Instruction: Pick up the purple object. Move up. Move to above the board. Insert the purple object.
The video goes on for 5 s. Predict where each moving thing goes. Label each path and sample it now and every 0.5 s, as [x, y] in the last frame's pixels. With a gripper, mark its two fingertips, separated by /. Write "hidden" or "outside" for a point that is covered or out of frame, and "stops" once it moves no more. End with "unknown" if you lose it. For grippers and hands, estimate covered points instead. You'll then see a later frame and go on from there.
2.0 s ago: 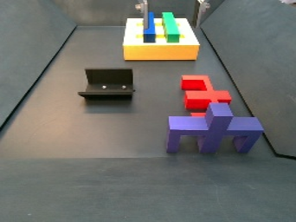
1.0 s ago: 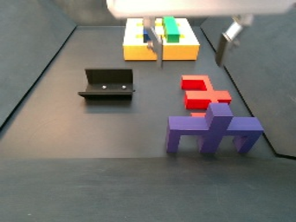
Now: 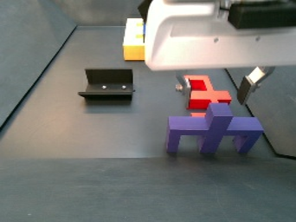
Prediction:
purple three-legged block: [214, 129] [214, 129] [214, 129] [214, 129] [213, 128] [214, 128] [216, 130] [221, 118] [217, 87] [208, 47] [199, 8]
gripper: [185, 102]/[237, 100] [189, 110]/[239, 108] [190, 114]/[239, 112] [190, 114]/[240, 112] [203, 112]/[225, 111] [204, 114]/[226, 113] [207, 114]/[229, 112] [206, 107]/[229, 106] [224, 58]/[253, 57] outside outside

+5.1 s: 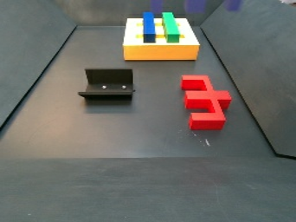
purple three-legged block: [197, 0] hidden hidden hidden hidden [158, 2] [160, 4] [159, 2] [159, 0] [159, 2] [159, 3]

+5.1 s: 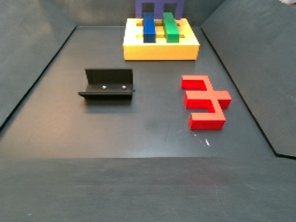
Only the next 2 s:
purple three-legged block: [160, 3] [160, 8] [160, 10] [159, 12] [159, 15]
gripper: outside outside outside outside [153, 2]/[163, 2]

